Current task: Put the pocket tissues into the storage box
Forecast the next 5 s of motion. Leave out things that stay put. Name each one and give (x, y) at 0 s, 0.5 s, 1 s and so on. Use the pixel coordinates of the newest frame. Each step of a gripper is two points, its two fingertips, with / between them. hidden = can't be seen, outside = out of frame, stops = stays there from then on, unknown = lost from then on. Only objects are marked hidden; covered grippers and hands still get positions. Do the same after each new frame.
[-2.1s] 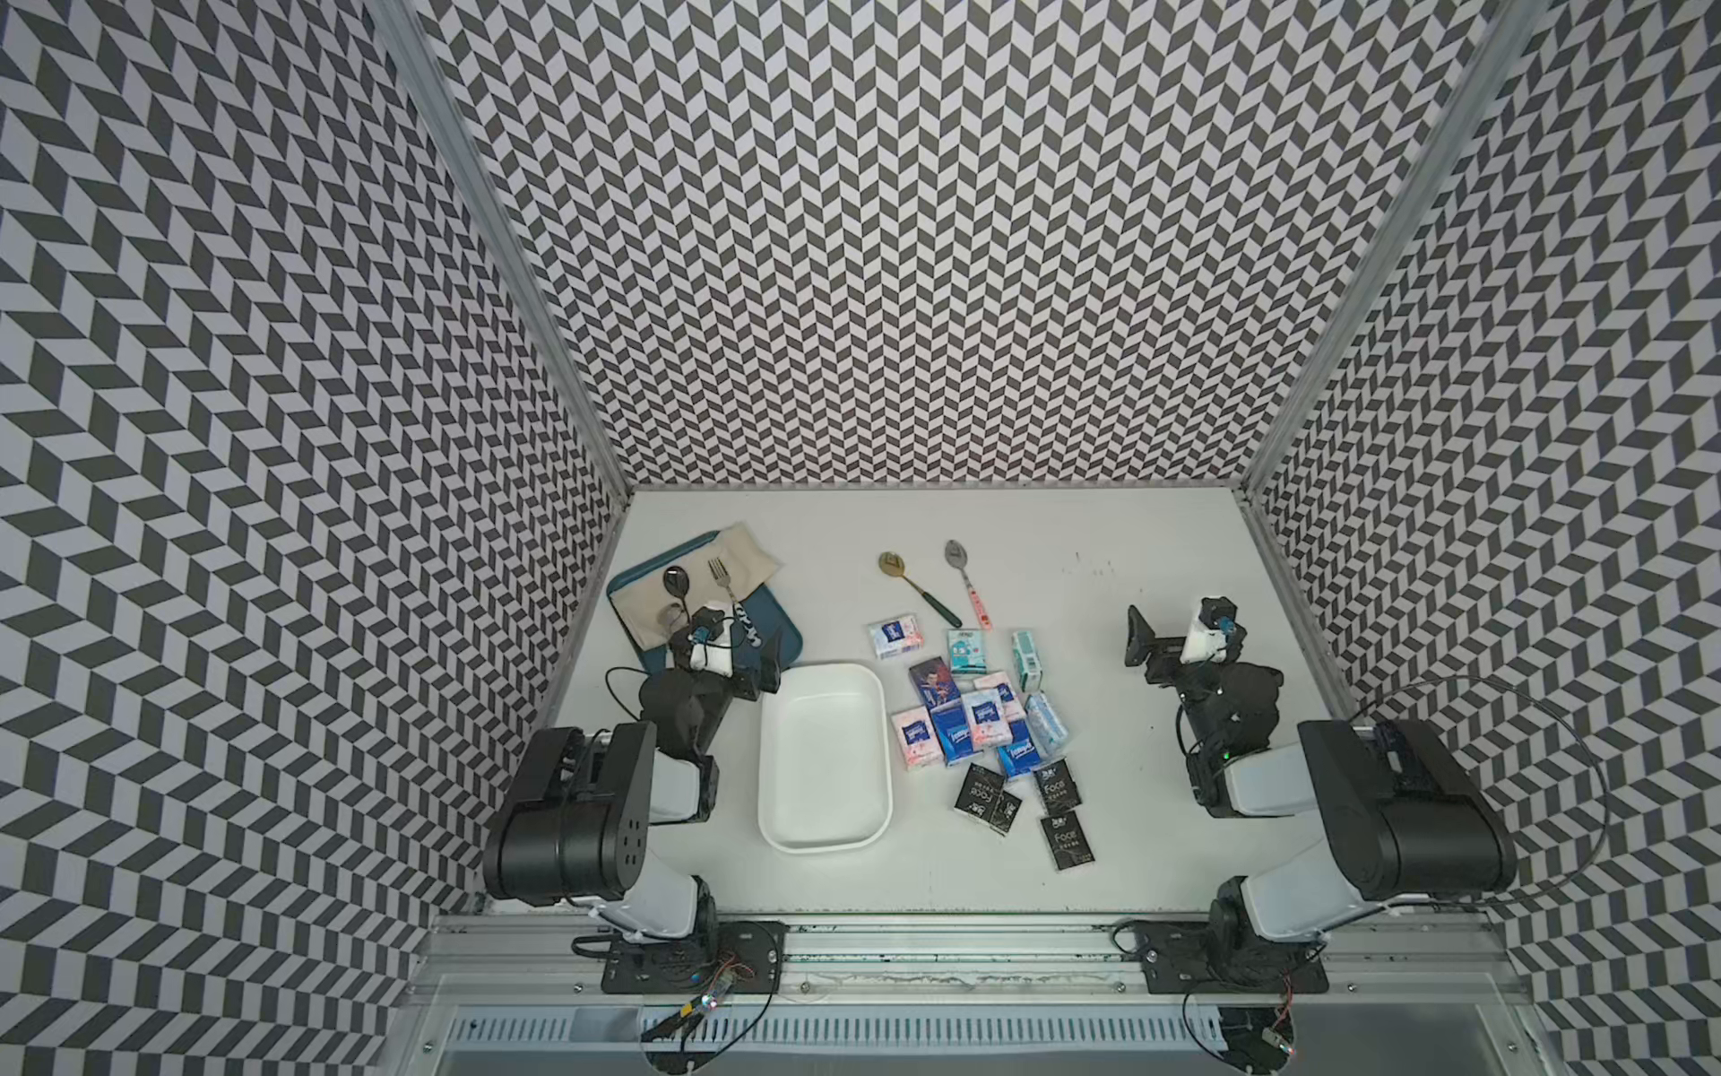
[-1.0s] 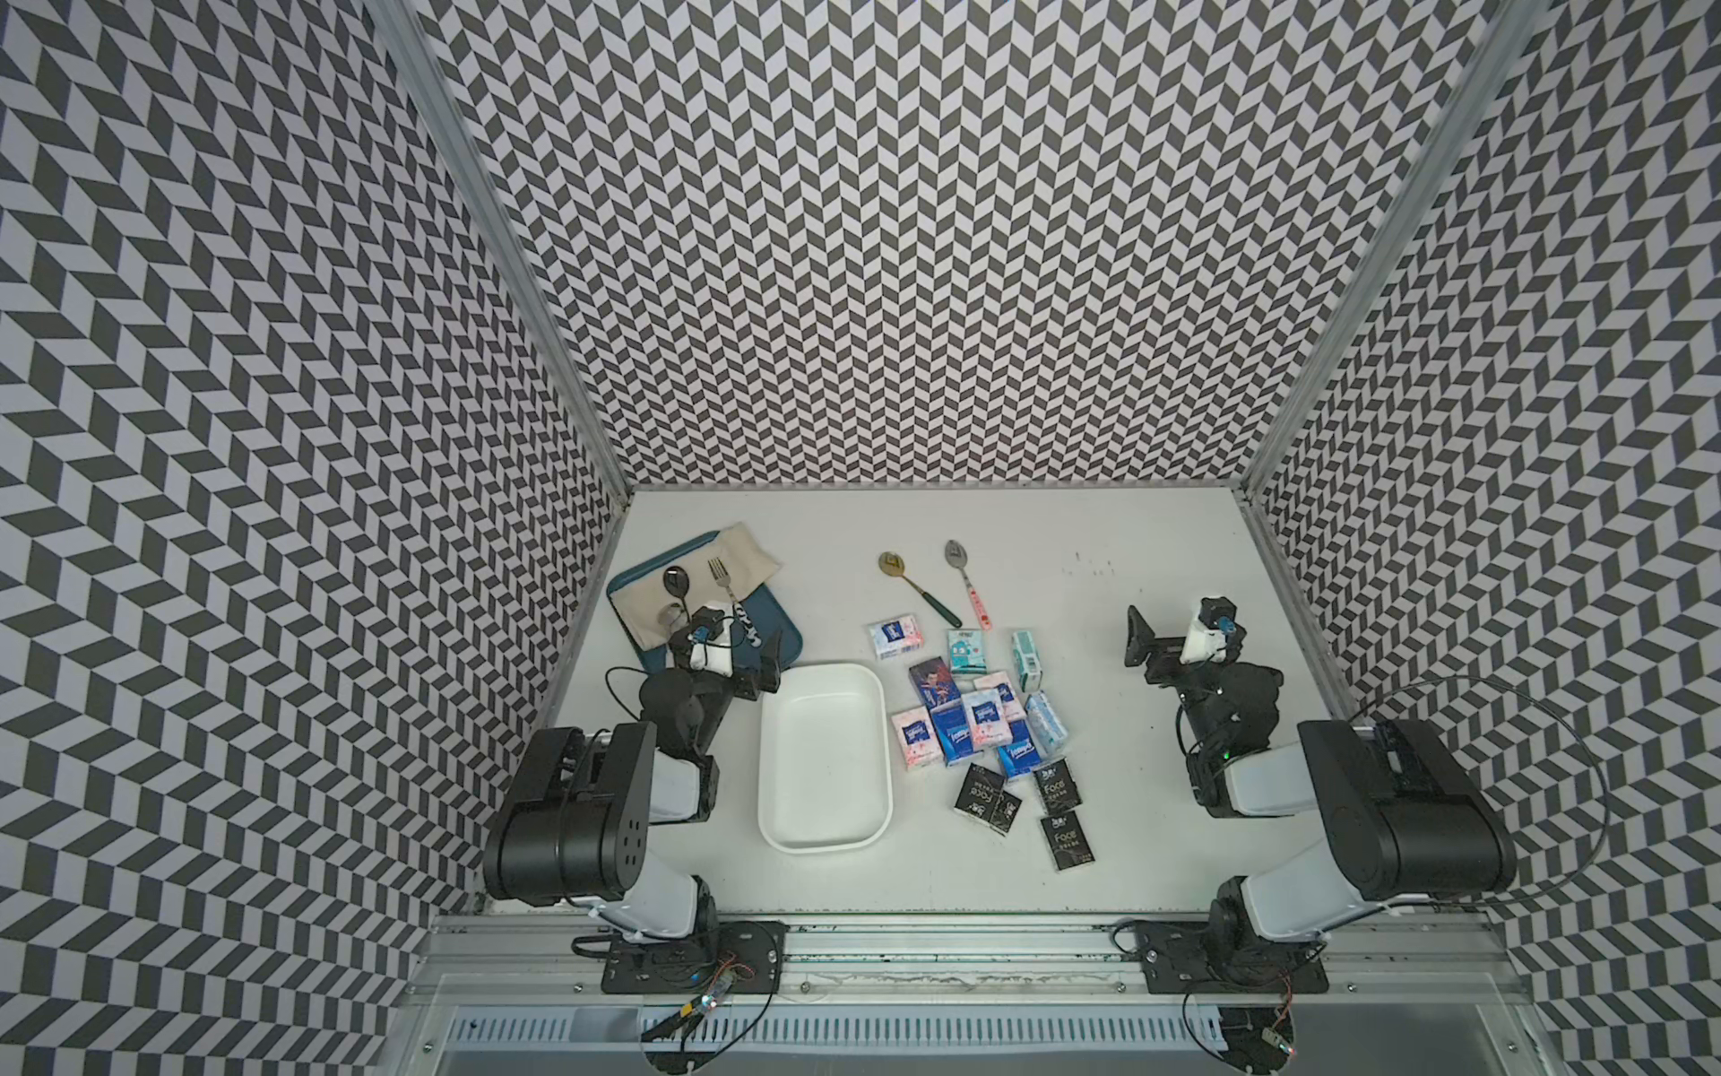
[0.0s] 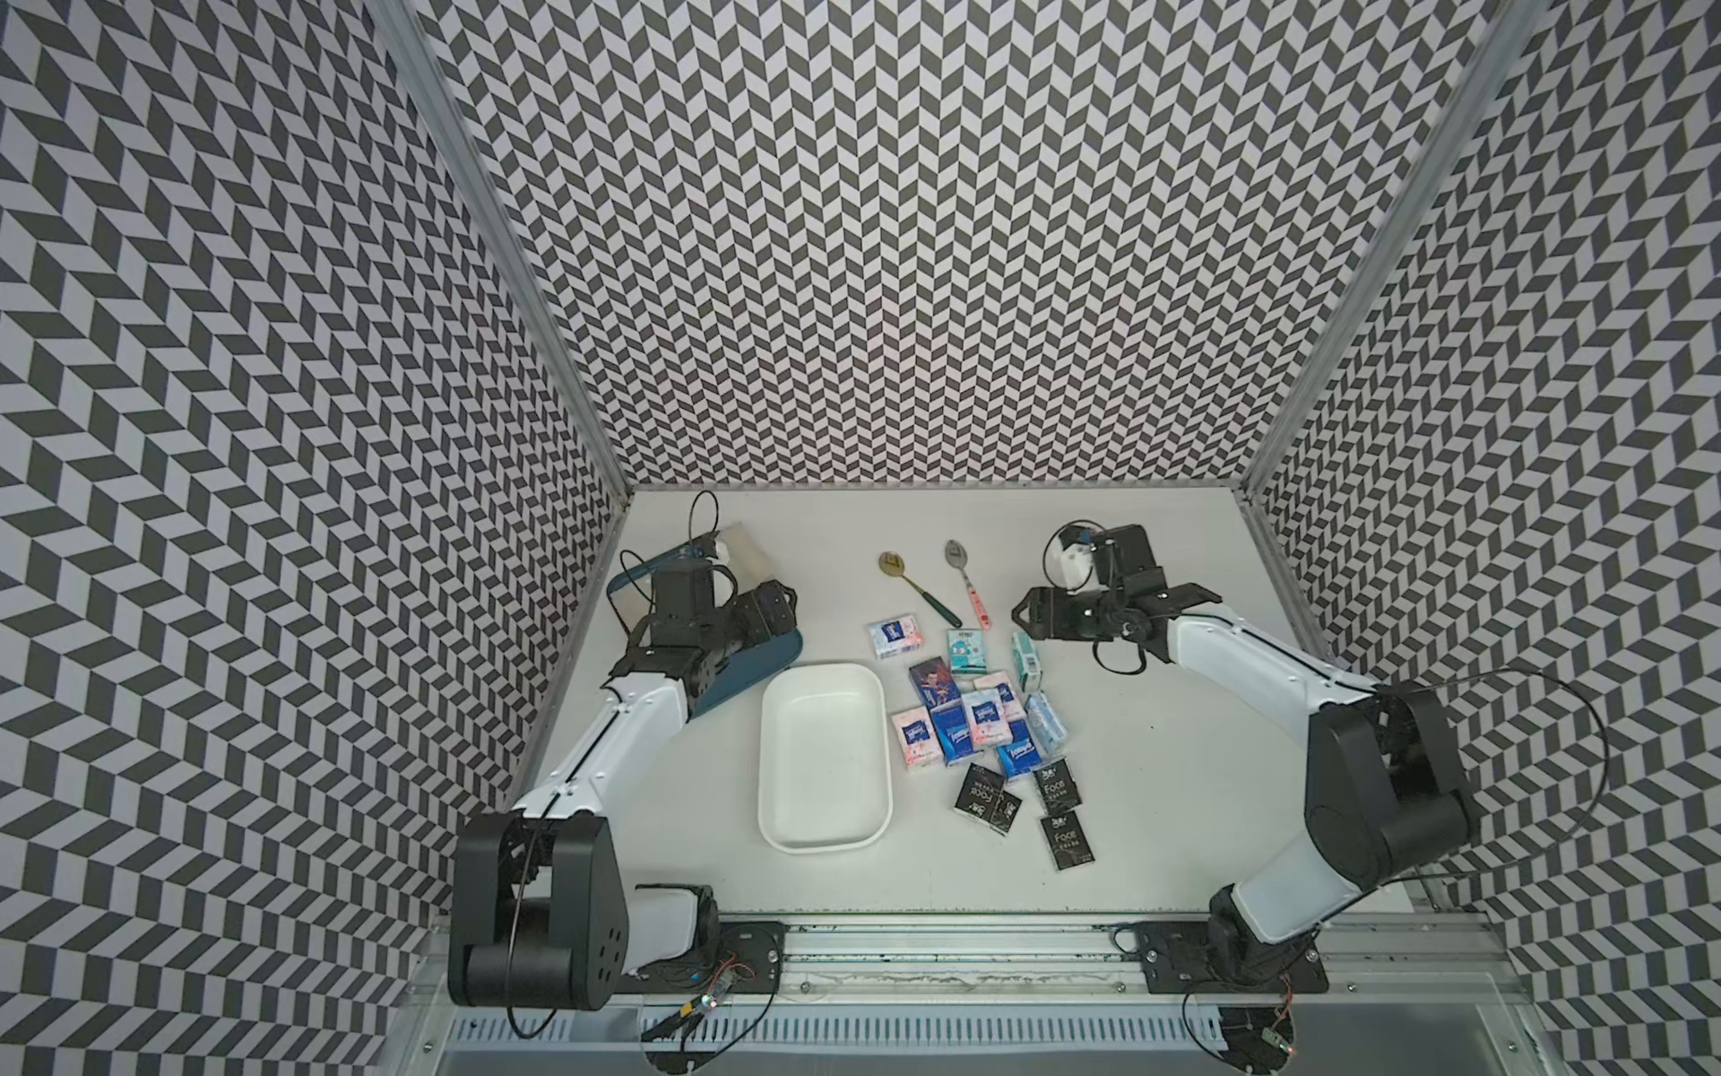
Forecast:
pink tissue pack: (984, 716) (984, 716) (989, 718) (957, 684) (909, 683) (859, 692) (809, 702) (800, 711) (807, 713) stops
robot's left gripper: (739, 616)/(794, 595) (763, 693)/(813, 664) (779, 713)/(826, 680) (778, 697)/(821, 660) (733, 650)/(771, 608) (732, 667)/(773, 628) (748, 715)/(786, 674) (758, 728)/(792, 684) (771, 741)/(799, 694) (784, 747)/(806, 696) (749, 673)/(771, 623)
robot's right gripper: (1012, 615)/(1050, 617) (962, 690)/(1009, 683) (964, 716)/(1003, 710) (953, 686)/(979, 683) (840, 701)/(863, 699) (815, 712)/(839, 718) (790, 686)/(817, 692) (779, 685)/(815, 695) (803, 623)/(841, 630) (897, 598)/(936, 593) (876, 602)/(910, 587)

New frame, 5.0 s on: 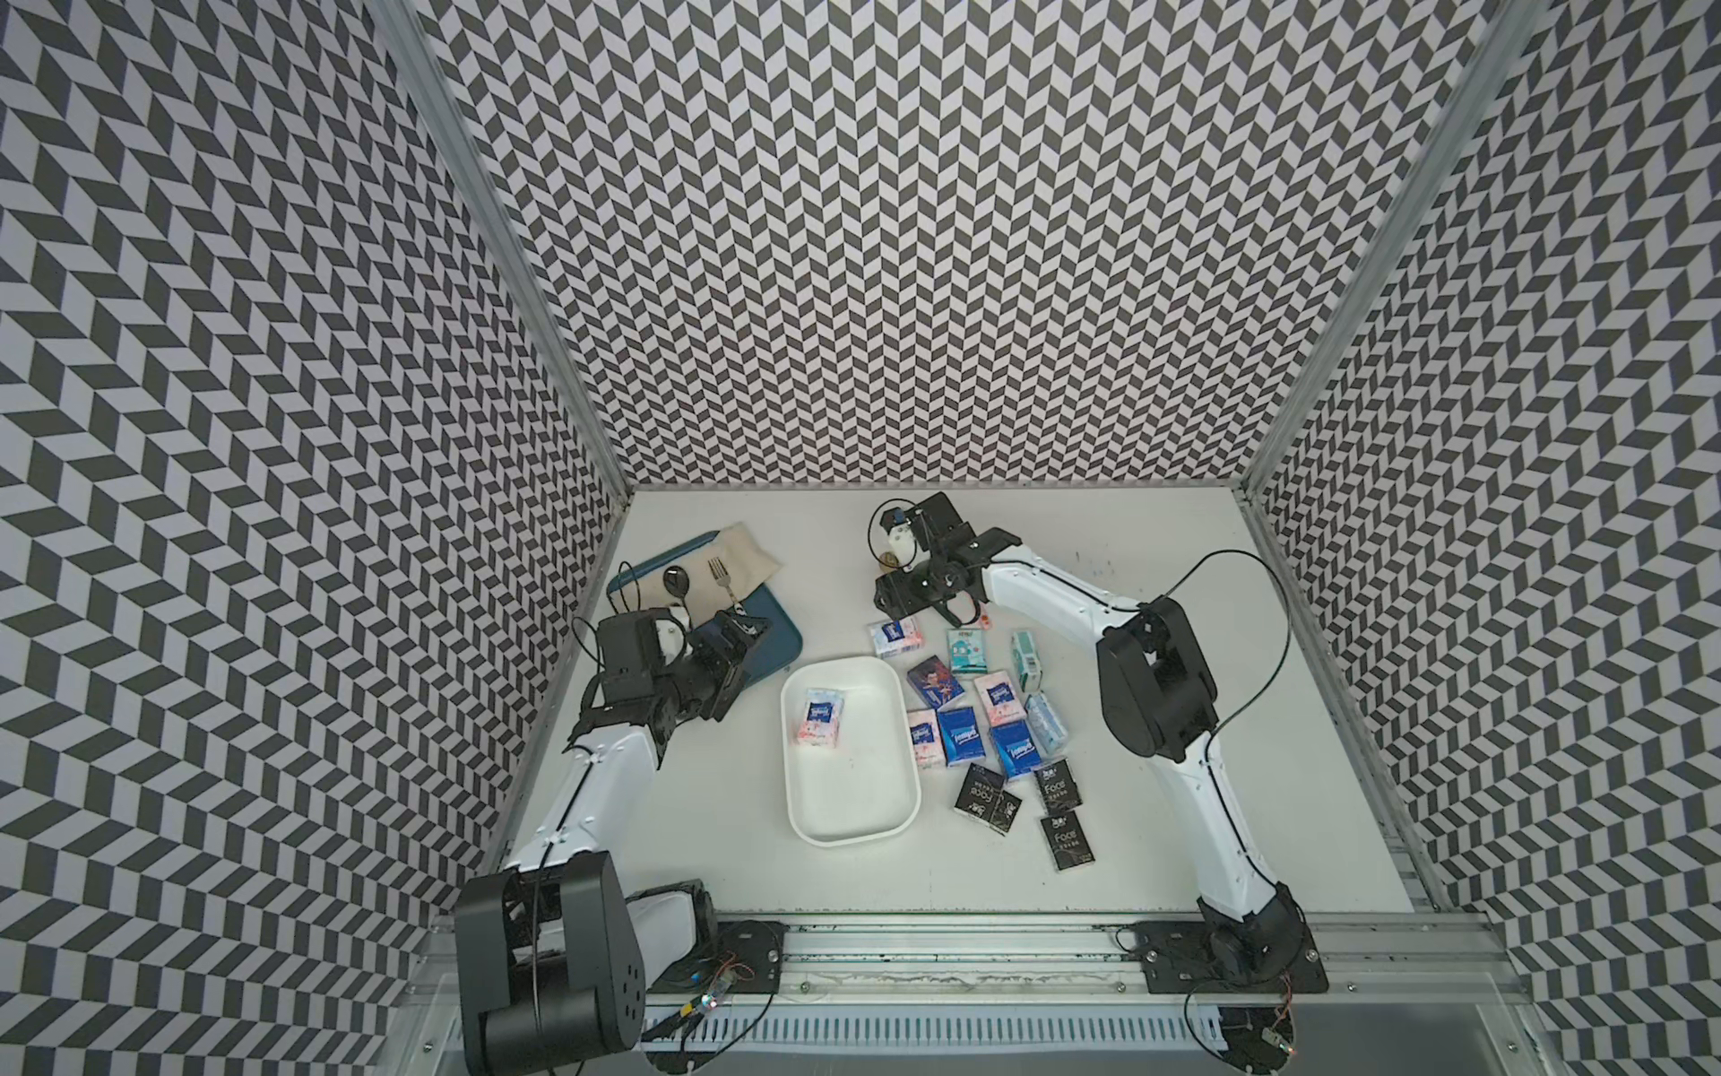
pink tissue pack: (893, 635) (893, 637) (893, 640) (897, 642) (901, 643) (905, 618) (880, 639) (866, 672) (857, 706) stops
robot's left gripper: (749, 673)/(771, 623) (748, 673)/(771, 623) (747, 670)/(771, 621) (747, 674)/(771, 624) (751, 707)/(778, 658) (750, 706)/(777, 658) (749, 697)/(777, 651) (753, 711)/(781, 666) (764, 729)/(791, 683) (784, 747)/(804, 698) (785, 742)/(803, 692)
robot's right gripper: (876, 602)/(910, 587) (861, 617)/(893, 604) (896, 653)/(930, 641) (882, 646)/(924, 623) (889, 647)/(921, 626) (893, 620)/(917, 609) (874, 629)/(901, 623) (835, 725)/(864, 717) (835, 711)/(866, 706) (817, 697)/(855, 691) (813, 673)/(858, 666)

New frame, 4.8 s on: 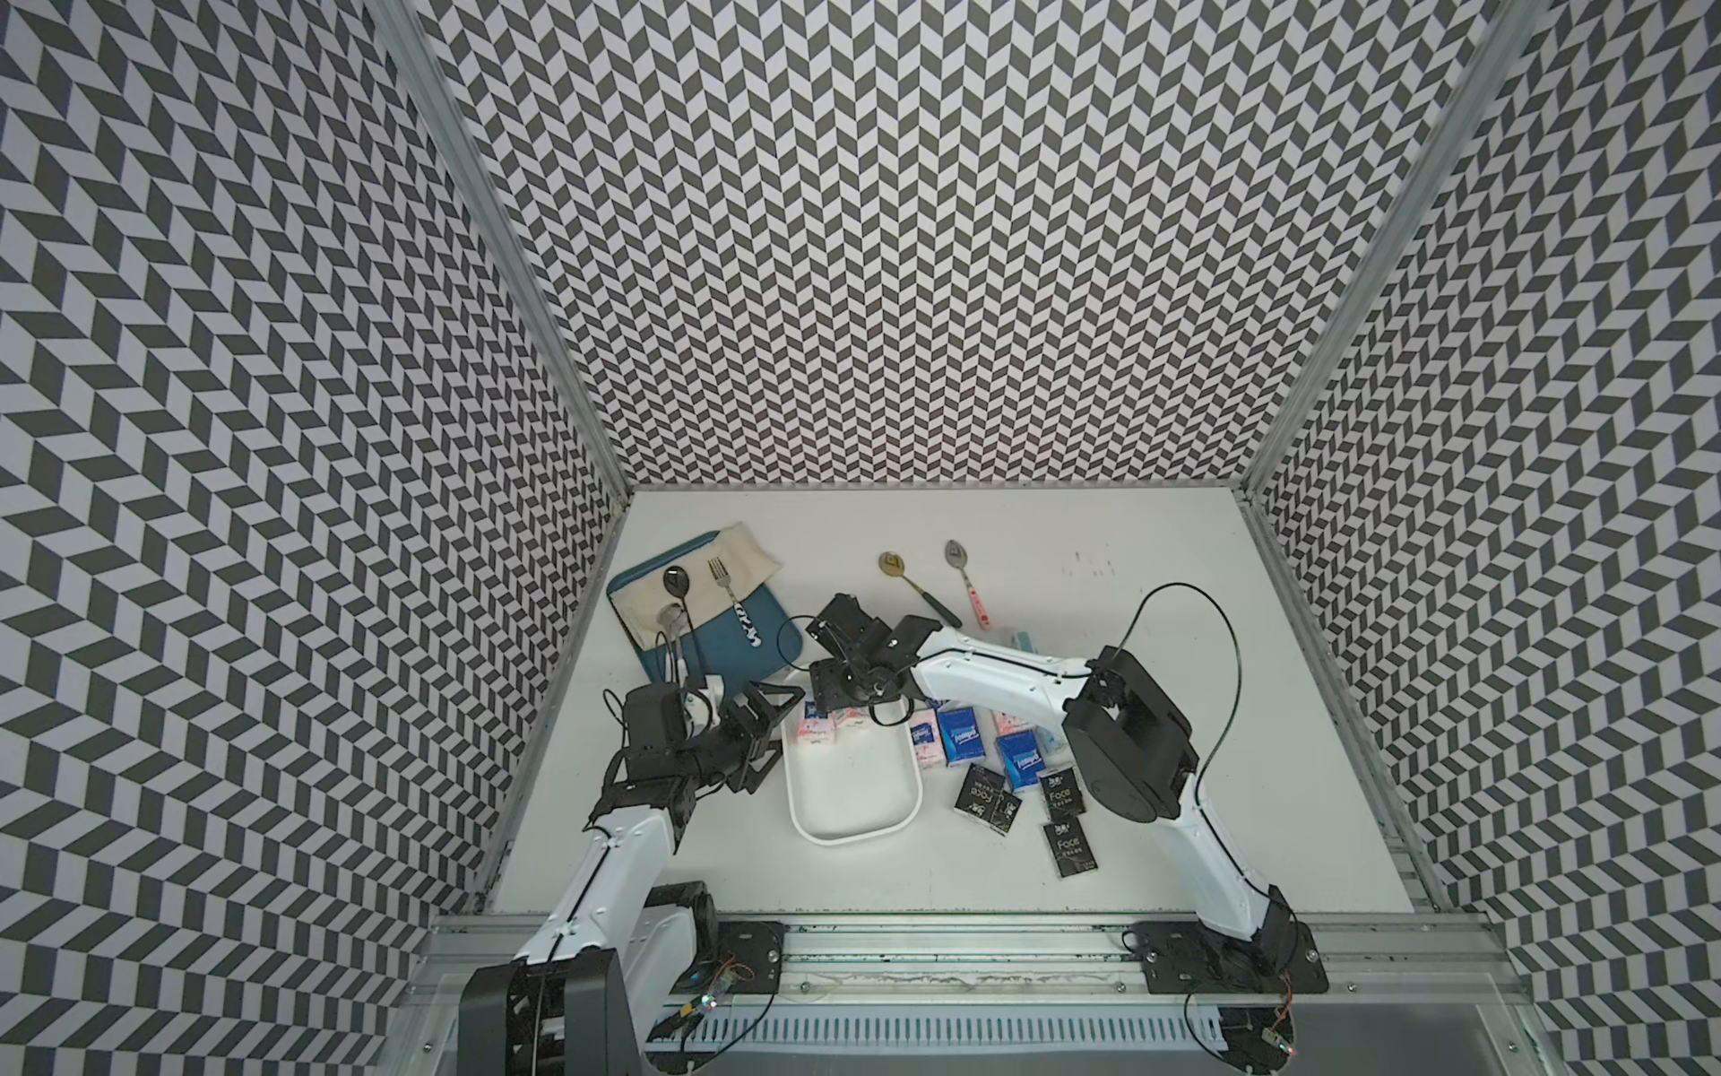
robot's left gripper: (785, 743)/(803, 693) (769, 714)/(789, 666) (766, 718)/(786, 669) (777, 728)/(799, 680) (746, 696)/(781, 652) (720, 686)/(763, 644) (725, 695)/(767, 653) (738, 705)/(777, 663) stops
robot's right gripper: (817, 690)/(862, 683) (797, 688)/(837, 682) (800, 694)/(838, 692) (830, 668)/(867, 660) (895, 707)/(919, 700) (889, 684)/(896, 682) (880, 658)/(906, 651) (920, 638)/(952, 624) (926, 665)/(960, 640) (913, 678)/(945, 650) (907, 695)/(941, 664)

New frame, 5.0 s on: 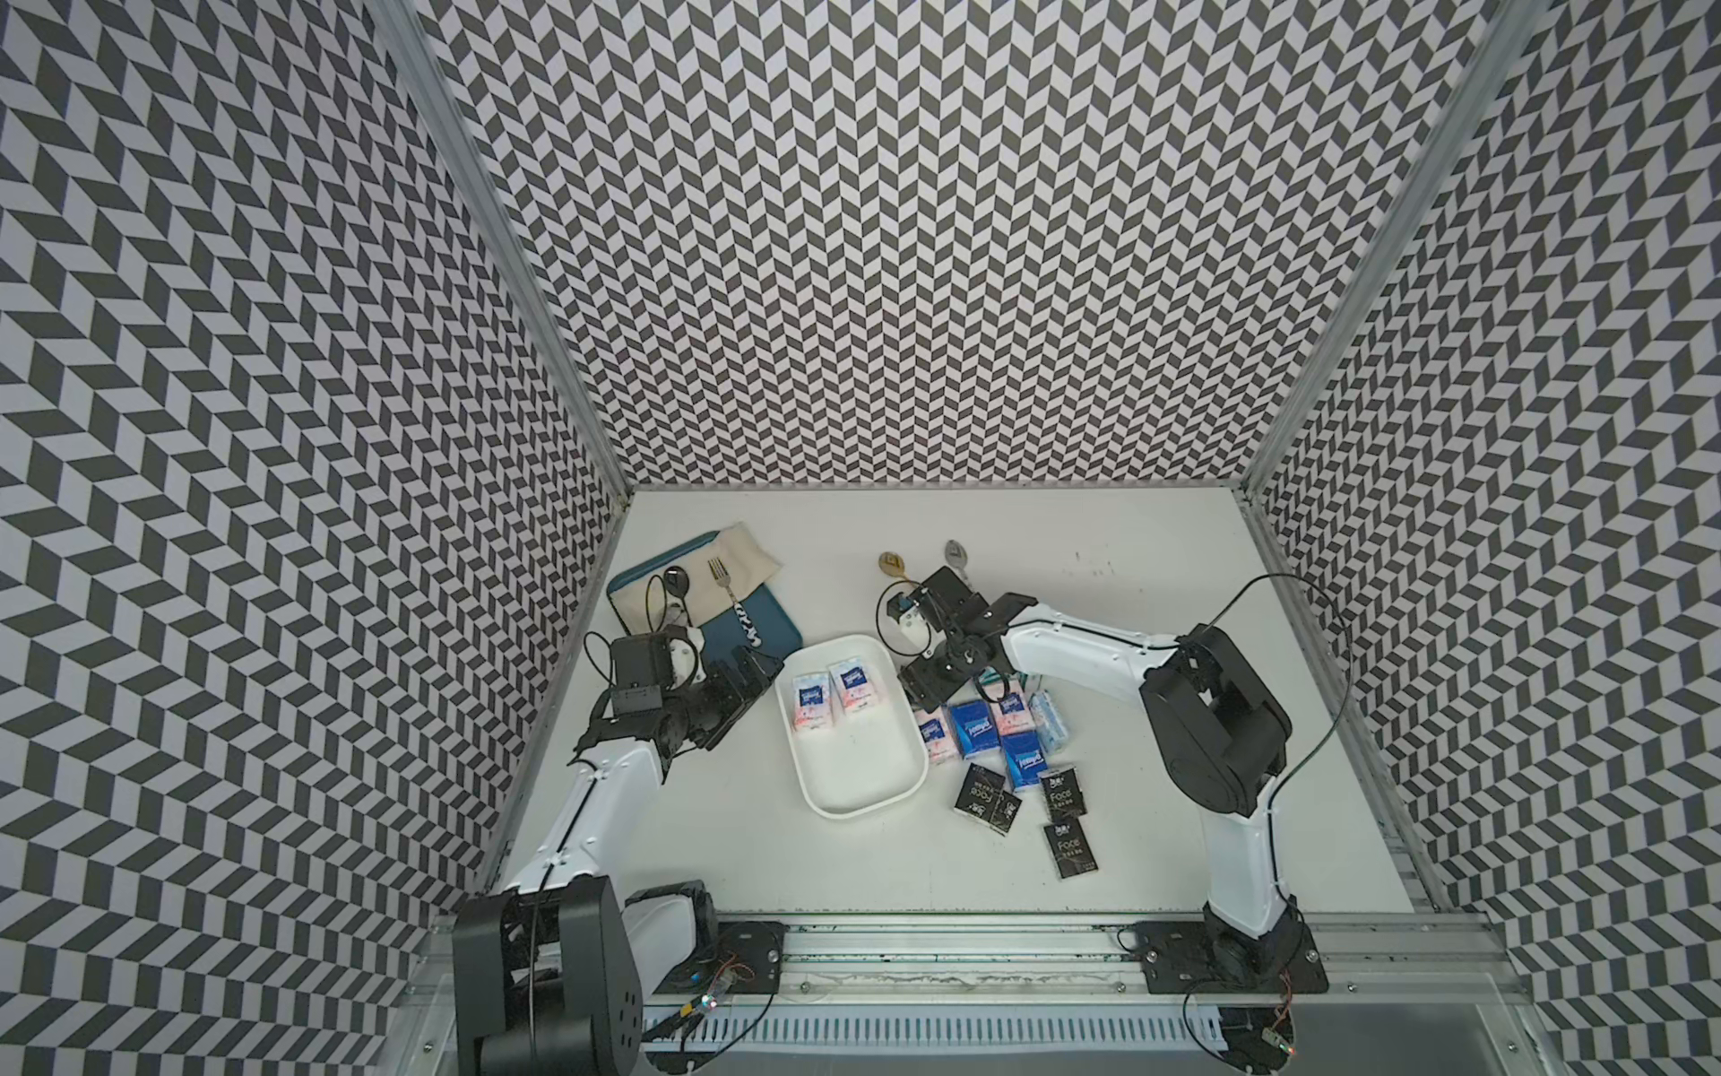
dark blue and red tissue pack: (930, 681) (930, 681) (930, 672) (890, 672) (850, 681) (820, 693) (808, 699) (812, 698) stops
robot's left gripper: (743, 706)/(780, 664) (742, 705)/(780, 664) (745, 713)/(781, 670) (746, 705)/(780, 661) (747, 708)/(780, 665) (751, 712)/(782, 668) (763, 738)/(793, 693) (785, 741)/(811, 695) (796, 734)/(816, 686) (788, 708)/(811, 661) (755, 699)/(780, 653)
robot's right gripper: (907, 695)/(941, 664) (909, 692)/(933, 670) (927, 671)/(937, 665) (919, 645)/(929, 644) (835, 679)/(844, 680) (818, 684)/(827, 688) (793, 683)/(820, 696) (855, 633)/(888, 638) (991, 671)/(1035, 672) (1008, 645)/(1049, 645) (1021, 649)/(1035, 649)

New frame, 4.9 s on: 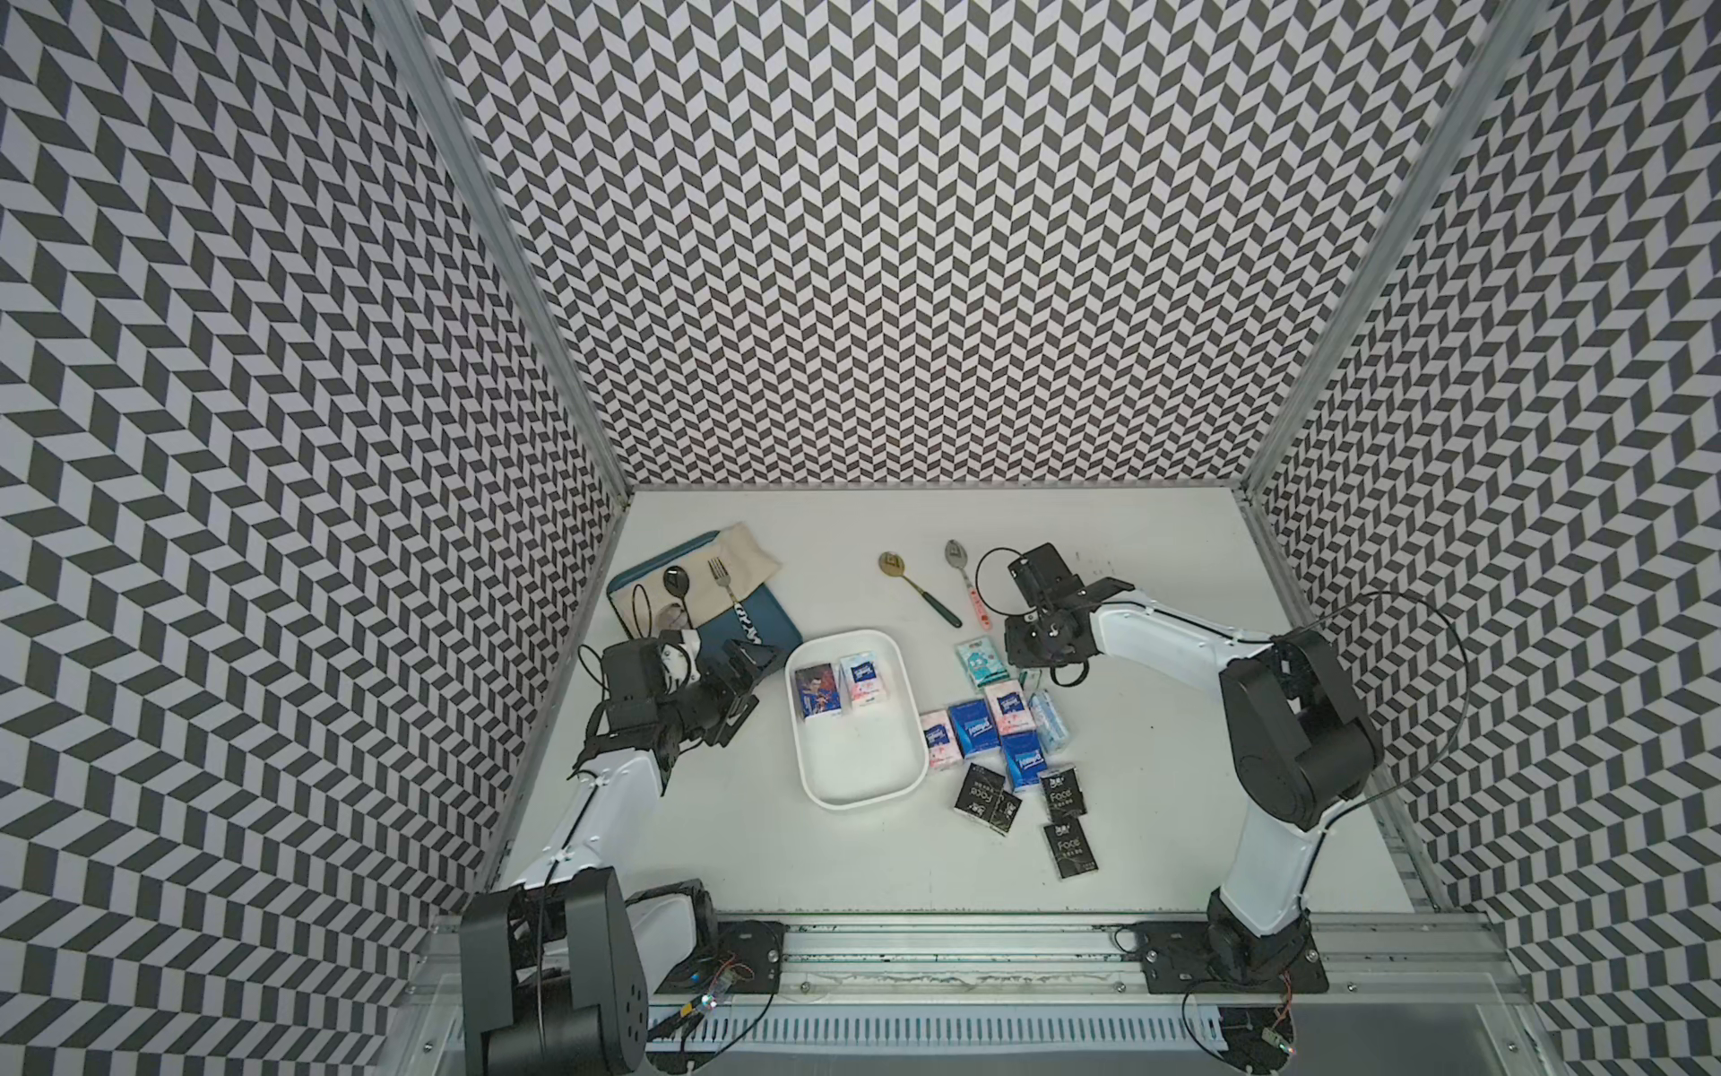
teal tissue pack: (1027, 659) (969, 665) (910, 671) (861, 675) (859, 673) (860, 670) hidden hidden hidden (860, 656) (876, 658)
robot's left gripper: (757, 698)/(781, 651) (753, 700)/(778, 654) (756, 711)/(782, 666) (758, 722)/(785, 677) (758, 721)/(785, 676) (757, 720)/(785, 675) (757, 720)/(784, 675) (758, 720)/(785, 674) (781, 742)/(807, 696) (795, 733)/(819, 687) (823, 731)/(848, 686)
robot's right gripper: (1019, 651)/(1034, 651) (997, 612)/(1011, 612) (898, 646)/(908, 646) (854, 663)/(865, 664) (848, 666)/(860, 668) (847, 639)/(876, 642) (827, 676)/(847, 673) (817, 740)/(834, 734) (806, 717)/(824, 711) (841, 702)/(868, 694) (983, 677)/(1026, 671)

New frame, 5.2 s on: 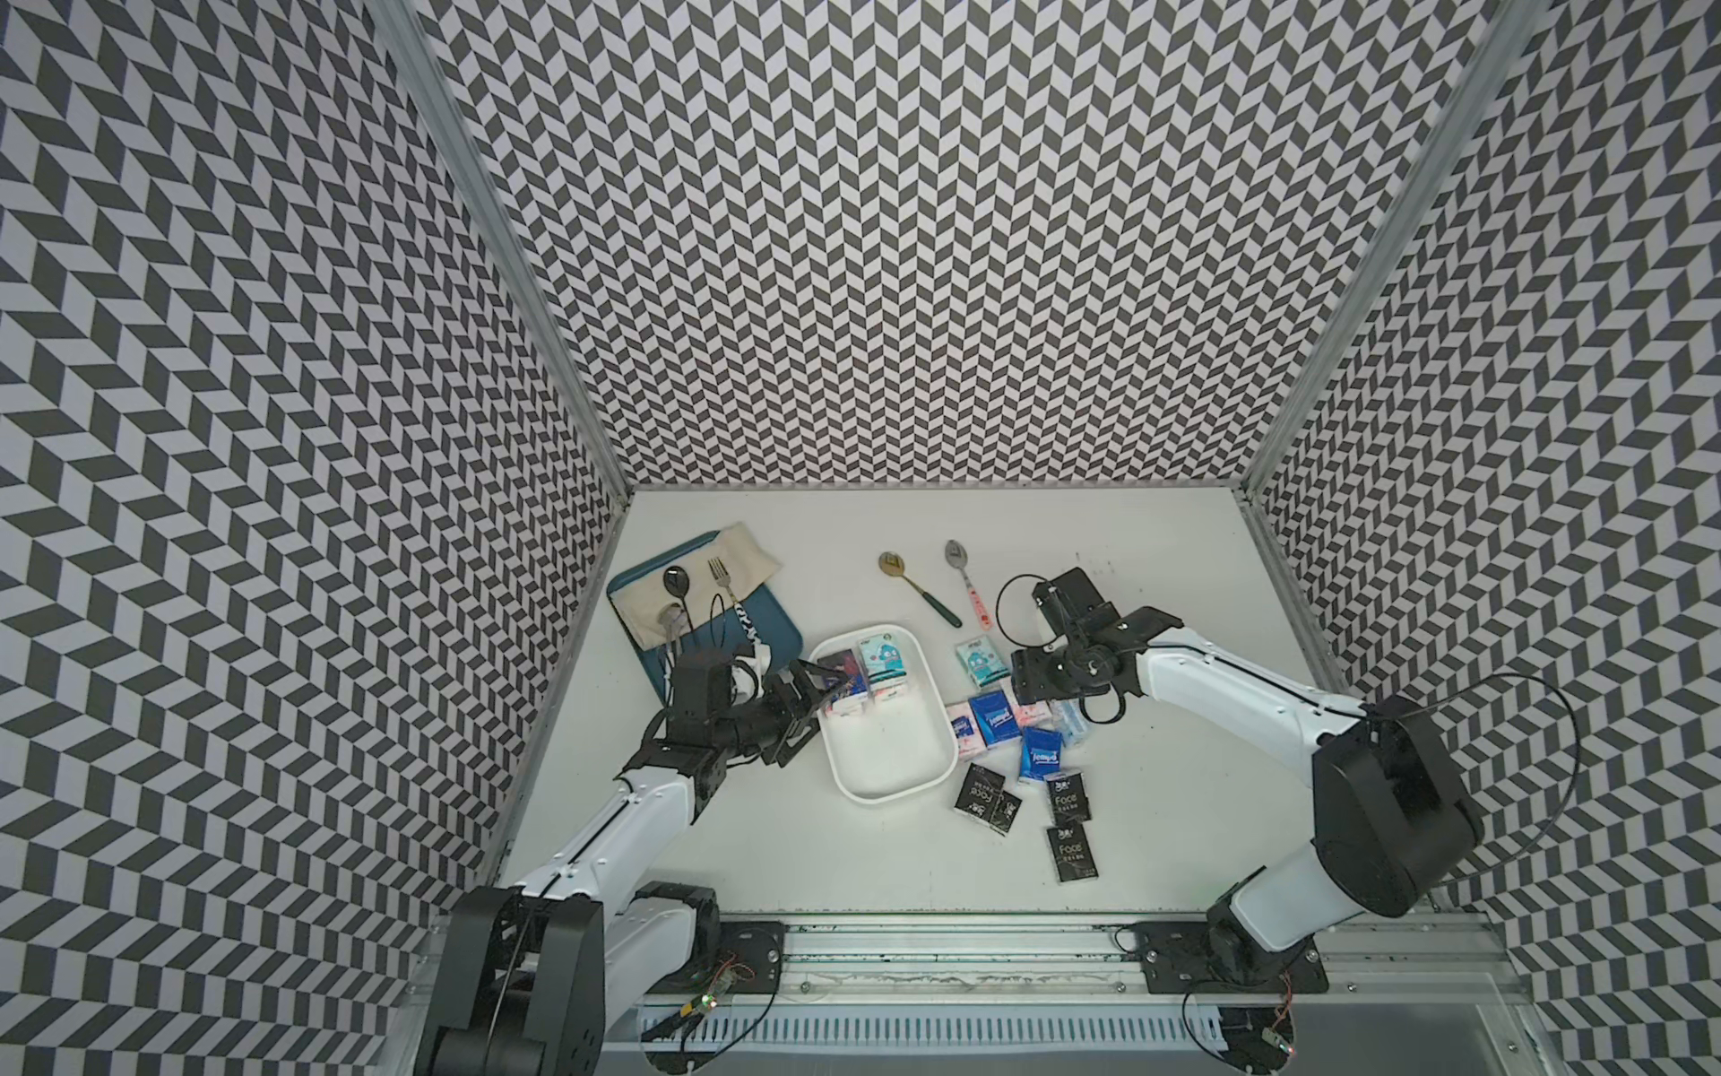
light blue tissue pack: (1068, 713) (1068, 712) (1060, 702) (1011, 677) (919, 714) (869, 729) (853, 730) stops
robot's left gripper: (821, 722)/(847, 678) (783, 705)/(810, 660) (779, 710)/(807, 665) (777, 711)/(805, 667) (776, 713)/(805, 669) (777, 712)/(804, 668) (769, 696)/(800, 655) stops
robot's right gripper: (1015, 683)/(1062, 677) (1040, 699)/(1079, 695) (1055, 699)/(1071, 697) (990, 646)/(1004, 647) (879, 708)/(890, 709) (864, 715)/(876, 721) (842, 709)/(861, 720) (841, 697)/(862, 705) (830, 717)/(843, 721) (837, 720)/(853, 724) (825, 706)/(858, 705)

